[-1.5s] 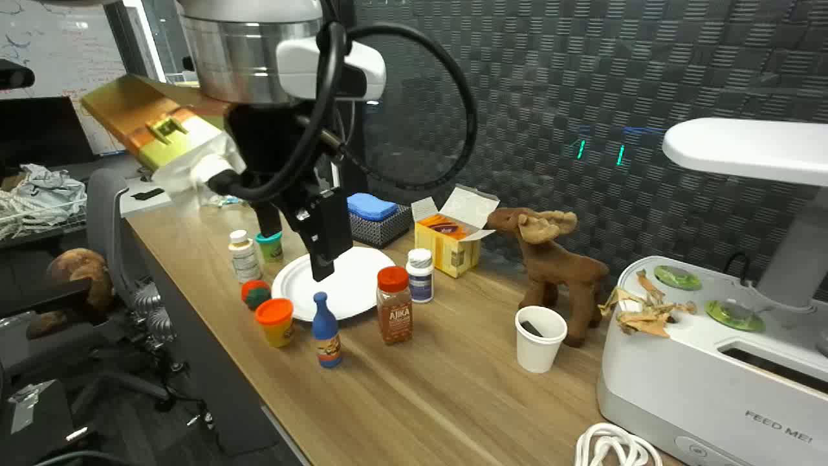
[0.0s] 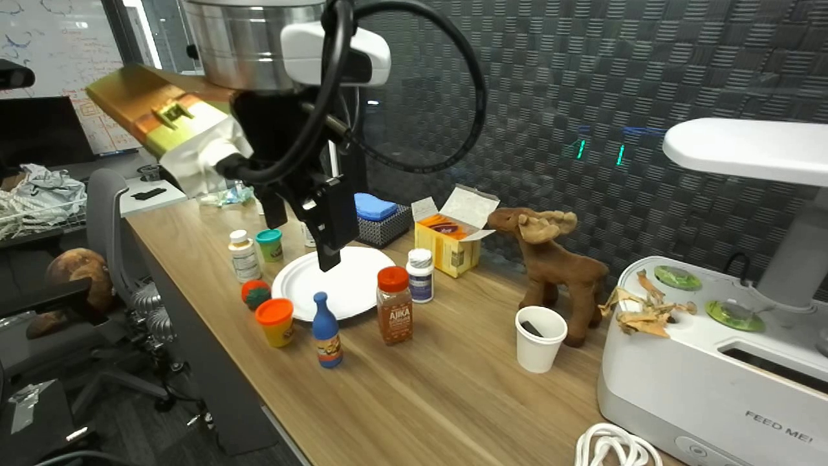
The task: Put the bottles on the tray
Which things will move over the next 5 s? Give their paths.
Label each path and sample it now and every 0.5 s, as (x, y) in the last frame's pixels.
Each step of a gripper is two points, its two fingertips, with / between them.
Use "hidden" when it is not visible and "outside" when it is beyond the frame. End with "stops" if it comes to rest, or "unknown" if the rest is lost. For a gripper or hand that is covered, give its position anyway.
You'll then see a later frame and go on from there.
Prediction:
white bottle with purple label: (419, 276) (419, 276) (419, 276) (419, 276) (419, 276) (420, 276) (425, 276) (414, 262) (387, 244) (366, 258) (362, 257)
gripper: (329, 266)/(279, 229) (359, 245)/(306, 221) (421, 224)/(369, 217) (444, 245)/(398, 235) (449, 260)/(405, 248) (446, 270)/(404, 255) (436, 271)/(415, 263) (437, 259)/(416, 253) (387, 239)/(367, 235) (366, 258)/(347, 253) (371, 251)/(351, 247)

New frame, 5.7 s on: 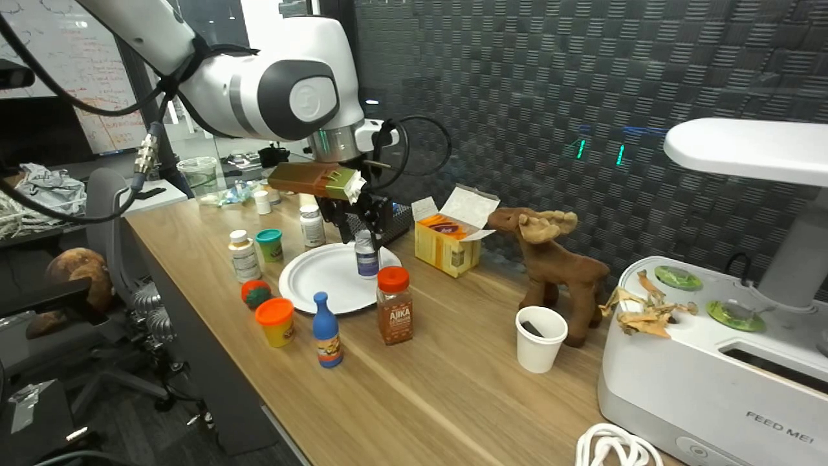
paprika jar with red lid: (395, 306) (395, 306) (395, 306) (395, 306) (395, 306) (395, 306) (395, 306) (386, 278) (375, 264) (366, 263) (357, 262)
gripper: (377, 248)/(349, 242) (403, 232)/(361, 224) (423, 261)/(382, 245) (407, 288)/(371, 265) (396, 293)/(365, 267) (412, 292)/(383, 267) (408, 292)/(392, 277) (405, 265)/(389, 254) (368, 242)/(352, 233) (363, 254)/(345, 246) (367, 244)/(349, 238)

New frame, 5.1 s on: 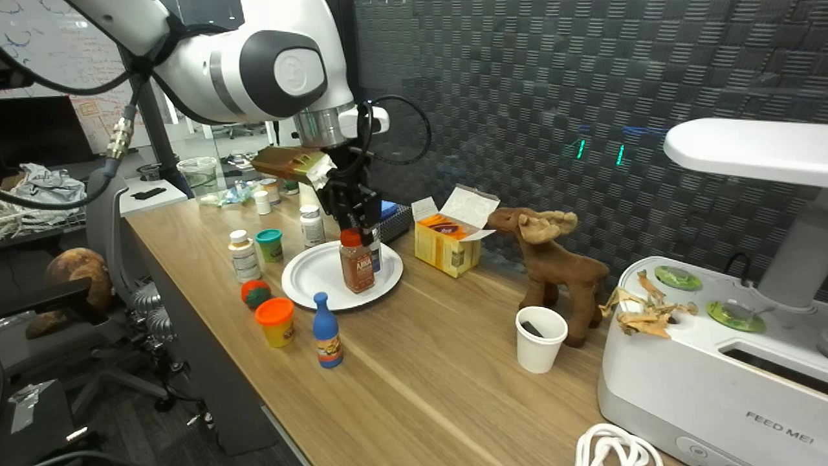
white pill bottle: (312, 227) (312, 227) (312, 227) (312, 227) (312, 227) (312, 227) (312, 227) (313, 222) (315, 213) (322, 210) (336, 219)
gripper: (368, 243)/(350, 237) (381, 238)/(362, 235) (380, 243)/(361, 239) (379, 232)/(349, 226) (336, 194)/(300, 190) (309, 223)/(274, 216) (320, 222)/(285, 215) (325, 216)/(300, 212) (323, 214)/(307, 213) (327, 190)/(310, 190) (344, 205)/(327, 204)

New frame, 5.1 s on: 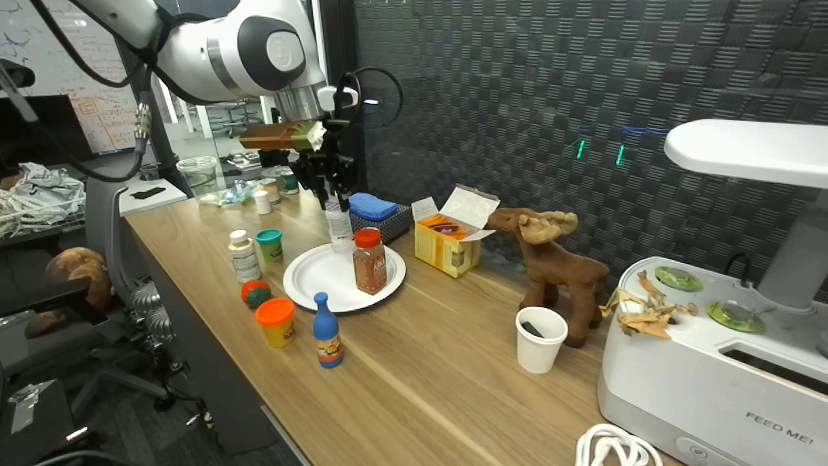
white pill bottle: (338, 220) (340, 234) (338, 239) (339, 242) (340, 242) stops
gripper: (346, 209)/(329, 208) (352, 227)/(334, 225) (346, 229)/(328, 226) (348, 231)/(330, 228) (350, 230)/(332, 228) (358, 222)/(323, 221) (328, 207)/(290, 204) (288, 233)/(248, 228) (273, 242)/(232, 238) (280, 239)/(240, 238) (284, 238)/(251, 237)

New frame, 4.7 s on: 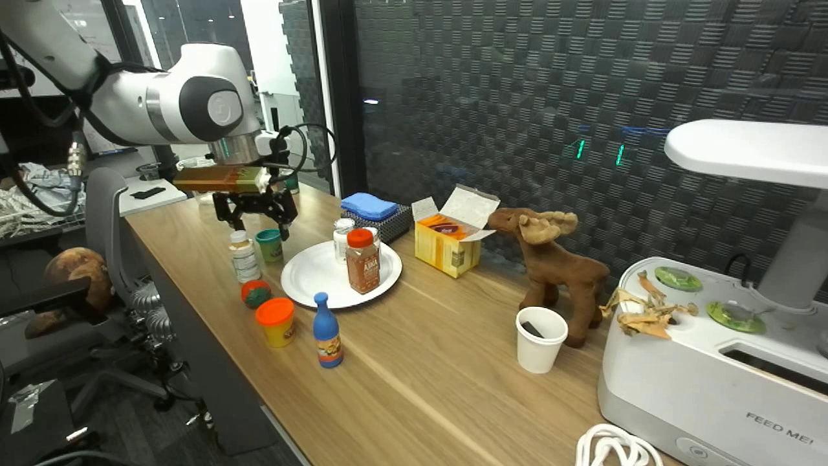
green play-dough tub: (270, 246) (268, 245) (281, 231) (301, 226) (316, 237) (317, 250) stops
gripper: (285, 237)/(245, 237) (280, 238)/(258, 238) (292, 225)/(270, 226) (313, 215)/(292, 217) (329, 231)/(307, 232) (330, 244)/(309, 242) (325, 251)/(304, 248) (331, 247)/(299, 242) (325, 231)/(289, 225) (300, 217)/(264, 211) (252, 227)/(216, 216)

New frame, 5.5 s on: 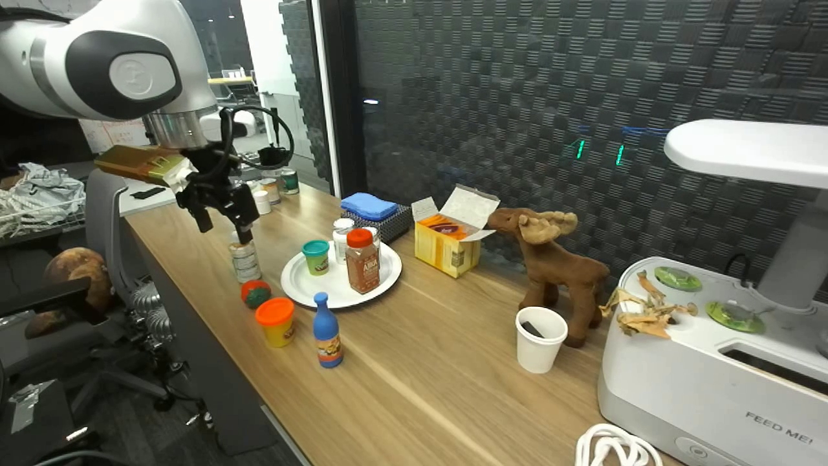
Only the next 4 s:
beige bottle with white cap: (243, 256) (243, 256) (245, 255) (256, 238) (289, 207) (321, 205) (334, 215) (337, 229) (332, 237)
gripper: (246, 240)/(209, 230) (253, 241)/(215, 233) (250, 239)/(233, 237) (255, 225)/(243, 223) (293, 181)/(281, 181) (320, 185)/(308, 186) (335, 195)/(324, 195) (340, 211)/(328, 210) (334, 217)/(323, 215)

